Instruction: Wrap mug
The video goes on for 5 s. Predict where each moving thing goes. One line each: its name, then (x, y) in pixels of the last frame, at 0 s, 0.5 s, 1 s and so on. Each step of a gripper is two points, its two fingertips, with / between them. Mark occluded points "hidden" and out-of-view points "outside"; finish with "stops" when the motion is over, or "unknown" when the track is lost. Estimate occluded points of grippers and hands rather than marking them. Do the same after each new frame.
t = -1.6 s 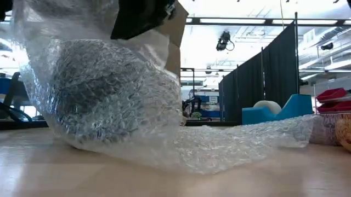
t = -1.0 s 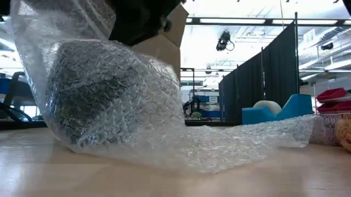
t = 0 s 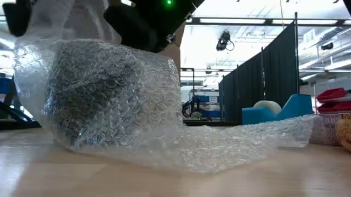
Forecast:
bubble wrap sheet: (134, 105) (135, 105) (136, 106) (138, 106) (139, 105) stops
left gripper: (58, 37)/(69, 30) (65, 40)/(75, 34) (72, 43)/(81, 37) (81, 41)/(89, 36) (88, 36)/(96, 32) (89, 34)/(97, 30) (91, 33)/(98, 28) (95, 36)/(102, 32) (98, 43)/(105, 38) (102, 51)/(108, 47) (105, 57)/(110, 53)
right gripper: (102, 69)/(109, 70) (112, 65)/(119, 66) (121, 61)/(128, 62) (135, 45)/(141, 45) (163, 18)/(168, 18) (166, 27)/(171, 27) (127, 56)/(133, 58) (113, 71)/(120, 73) (115, 73)/(121, 75) (124, 71)/(131, 73) (134, 63)/(141, 66)

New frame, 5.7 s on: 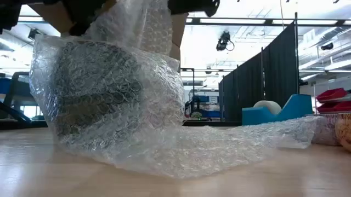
black mug: (97, 92) (99, 92) (109, 88) (102, 90) (97, 92) (97, 92) (97, 92) (102, 92) (108, 93) (115, 93) (129, 94)
bubble wrap sheet: (141, 107) (141, 108) (146, 103) (140, 103) (136, 105) (136, 104) (137, 103) (144, 104) (152, 105) (160, 106) (175, 105)
left gripper: (102, 54)/(108, 49) (99, 39)/(107, 35) (93, 23)/(104, 20) (90, 23)/(103, 20) (89, 27)/(102, 25) (89, 30)/(102, 27) outside outside outside (63, 109)/(72, 95) (75, 106)/(89, 93)
right gripper: (141, 26)/(149, 28) (112, 38)/(121, 43) (109, 40)/(117, 44) (125, 42)/(132, 46) (132, 38)/(138, 44) outside (131, 48)/(138, 51) (134, 48)/(141, 51) (137, 48)/(145, 51) (140, 48)/(149, 50) (145, 46)/(153, 48)

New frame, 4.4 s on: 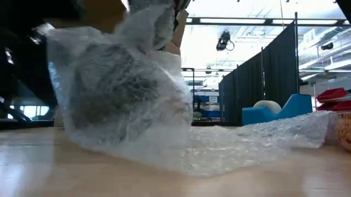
black mug: (113, 93) (127, 94) (141, 95) (148, 95) (148, 95) (148, 95) (149, 95) (150, 95) stops
bubble wrap sheet: (158, 106) (173, 105) (187, 104) (193, 104) (194, 103) (195, 104) (197, 106) (199, 105) (199, 104) (199, 104) (201, 106)
left gripper: (61, 109)/(70, 96) (73, 106)/(87, 93) (85, 103)/(103, 91) (88, 101)/(110, 90) (88, 101)/(110, 90) (89, 101)/(110, 90) (97, 98)/(112, 88) (100, 96)/(115, 86) (100, 94)/(116, 85) (101, 92)/(117, 83) (103, 91)/(118, 82)
right gripper: (140, 48)/(148, 50) (144, 46)/(152, 48) (149, 45)/(156, 46) (154, 28)/(161, 29) (161, 16)/(169, 16) (170, 24)/(179, 25) (162, 58)/(170, 59) (177, 52)/(185, 51) (208, 19)/(215, 17) (234, 17)/(240, 17) (230, 30)/(237, 30)

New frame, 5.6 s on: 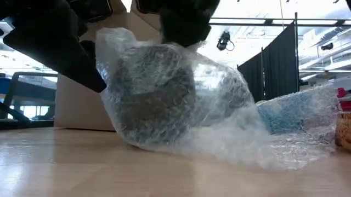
black mug: (156, 95) (158, 95) (161, 94) (163, 94) (162, 95) (165, 94) (170, 95) (175, 93) stops
bubble wrap sheet: (206, 109) (207, 108) (210, 108) (213, 109) (212, 109) (215, 109) (222, 109) (226, 109) stops
left gripper: (104, 90)/(120, 82) (110, 87)/(124, 79) (114, 85)/(128, 78) (117, 84)/(130, 77) (118, 83)/(132, 77) (121, 88)/(134, 81) (127, 90)/(139, 83) (129, 89)/(140, 82) (129, 90)/(140, 82) (127, 93)/(138, 85) (124, 94)/(135, 86)
right gripper: (170, 72)/(178, 72) (171, 36)/(177, 35) (171, 46)/(178, 45) (173, 54)/(180, 54) (160, 42)/(168, 43) (159, 75)/(167, 75) (154, 36)/(159, 36) (171, 77)/(179, 77) (153, 37)/(159, 37) (159, 69)/(166, 69) (165, 79)/(172, 79)

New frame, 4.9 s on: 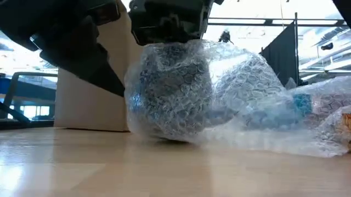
black mug: (175, 92) (173, 94) (177, 95) (184, 95) (185, 96) (185, 96) (185, 96) (185, 96) (185, 96) (184, 97) (180, 97)
bubble wrap sheet: (227, 104) (225, 109) (229, 107) (235, 106) (234, 106) (234, 106) (234, 106) (234, 106) (234, 106) (232, 107) (227, 108)
left gripper: (126, 95)/(137, 87) (124, 93)/(135, 85) (131, 100)/(140, 93) (141, 113)/(148, 105) (137, 89)/(141, 85) (127, 78)/(131, 75) outside (146, 16)/(152, 10) (192, 50)/(196, 46) (176, 75)/(183, 65) (171, 113)/(191, 96)
right gripper: (167, 103)/(175, 103) (167, 78)/(175, 78) (168, 84)/(176, 84) (168, 81)/(175, 81) (181, 61)/(188, 61) (181, 88)/(189, 88) outside outside (317, 22)/(323, 22) (314, 21)/(319, 22) (297, 21)/(302, 22)

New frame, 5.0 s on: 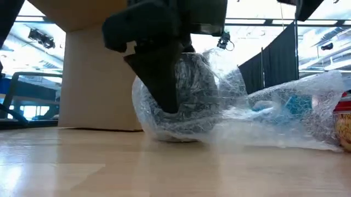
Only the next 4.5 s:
black mug: (181, 97) (133, 91) (83, 80) (39, 71) (14, 79) (21, 80) (24, 79) (21, 78) (24, 76) (26, 74)
bubble wrap sheet: (228, 108) (191, 119) (157, 129) (135, 137) (137, 143) (139, 147) (140, 148) (143, 145) (156, 136) (170, 127)
left gripper: (172, 113)/(192, 96) (103, 106)/(143, 88) (46, 85)/(93, 71) (9, 64)/(51, 55) (0, 68)/(27, 57) (0, 67)/(29, 56) (0, 65)/(28, 55) (0, 64)/(25, 54) (0, 62)/(25, 53) (0, 61)/(25, 52)
right gripper: (298, 20)/(303, 21) (239, 86)/(245, 85) (212, 123)/(218, 122) (204, 132)/(212, 131) (199, 116)/(205, 115) (206, 121)/(213, 120) (212, 129)/(219, 128) (207, 129)/(214, 128) (178, 88)/(185, 88) (149, 48)/(157, 48)

